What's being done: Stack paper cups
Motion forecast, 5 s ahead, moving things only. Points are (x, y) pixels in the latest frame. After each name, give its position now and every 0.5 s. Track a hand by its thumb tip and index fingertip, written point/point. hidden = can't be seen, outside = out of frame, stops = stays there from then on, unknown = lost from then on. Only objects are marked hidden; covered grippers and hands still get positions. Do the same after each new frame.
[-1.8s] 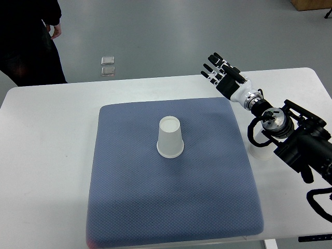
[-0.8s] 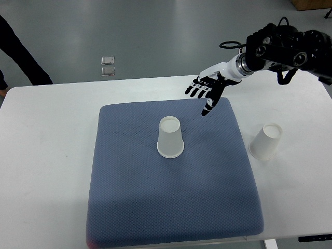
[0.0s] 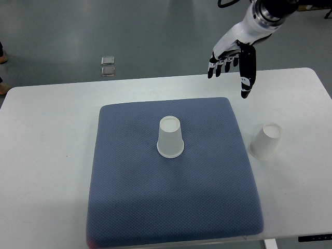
white paper cup: (266, 142) (266, 142) (266, 142) (266, 142) (266, 142) (266, 142) (266, 142) (266, 141) (267, 138) (264, 83) (248, 52)
black and white robot hand: (244, 98)/(209, 78) (287, 86)/(253, 66) (300, 106)/(270, 88) (297, 124)/(270, 106) (288, 133)/(265, 113) (280, 139)/(260, 118) (273, 145)/(255, 124) (271, 143)/(255, 125) (270, 139)/(258, 127) (268, 85)/(253, 74) (254, 54)/(236, 42)

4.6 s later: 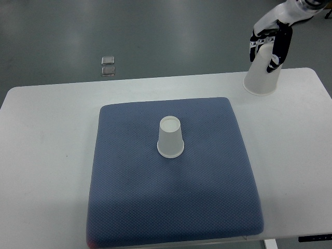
white paper cup: (263, 70) (244, 48) (208, 56) (166, 96) (163, 107) (166, 109) (169, 113) (171, 117) (171, 129) (170, 135) (170, 135)
black and white robot hand: (268, 72)/(252, 61) (251, 50)/(232, 38) (213, 58)/(194, 46) (168, 97)/(150, 87) (165, 108)/(149, 99) (168, 110)/(152, 100) (171, 114)/(157, 104) (173, 118)/(159, 107) (174, 121)/(159, 109) (152, 89)/(139, 74) (156, 37)/(154, 16)

